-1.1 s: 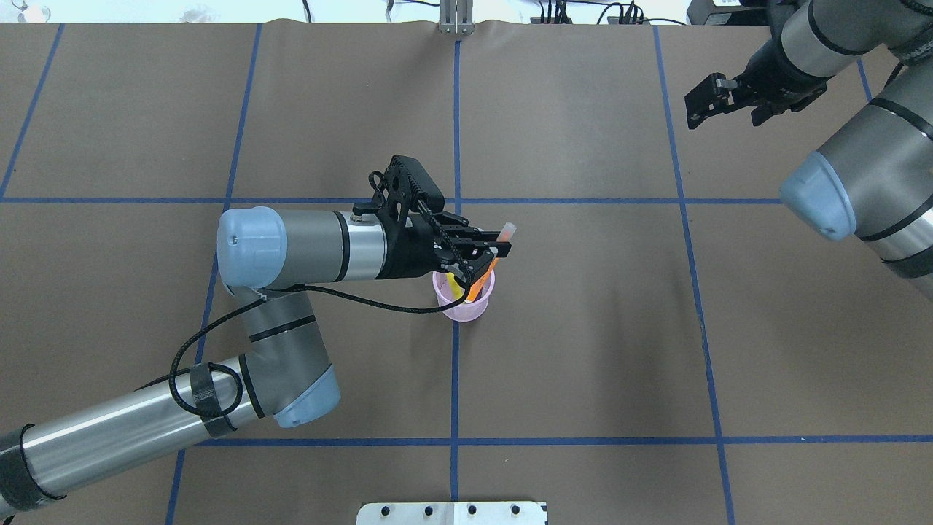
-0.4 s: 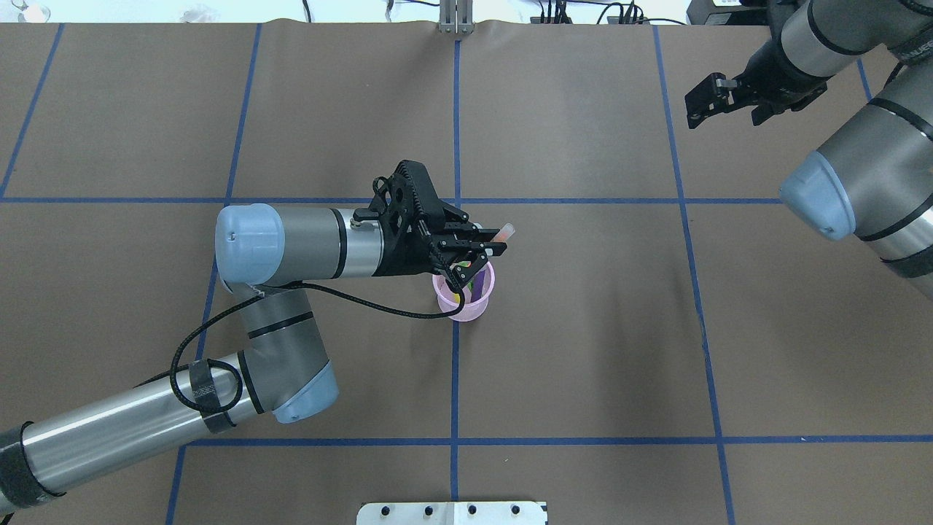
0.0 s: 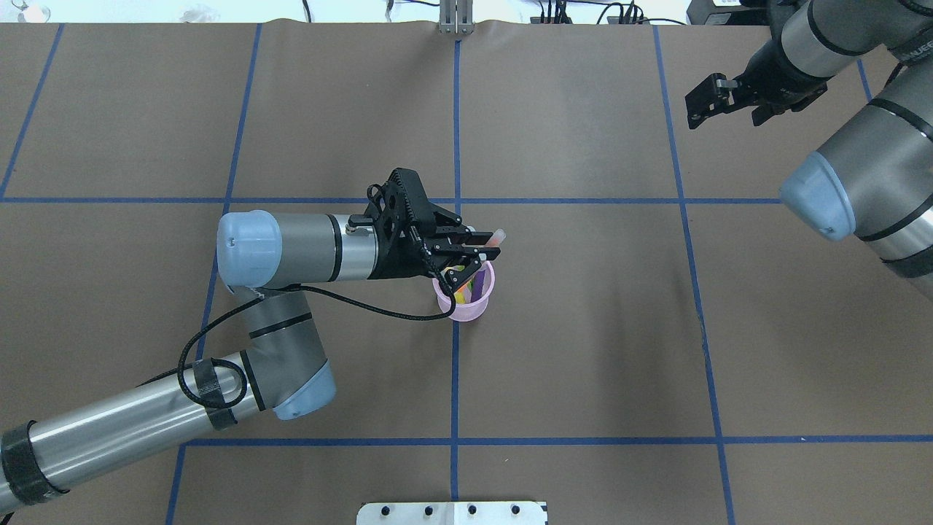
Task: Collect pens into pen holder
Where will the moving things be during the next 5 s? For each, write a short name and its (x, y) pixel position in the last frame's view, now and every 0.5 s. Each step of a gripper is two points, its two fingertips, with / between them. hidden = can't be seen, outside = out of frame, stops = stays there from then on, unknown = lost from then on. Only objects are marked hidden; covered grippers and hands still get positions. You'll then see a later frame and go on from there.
orange highlighter pen: (483, 267) (478, 284) stops
robot's left gripper: (490, 234)/(501, 260) (471, 209)/(494, 258) (377, 148)/(401, 186) (237, 88)/(266, 115) (91, 49)/(123, 76) outside outside outside outside outside outside
robot's right gripper: (692, 124)/(751, 120) (701, 116)/(761, 111) (782, 95)/(840, 83) outside outside outside outside outside outside outside outside

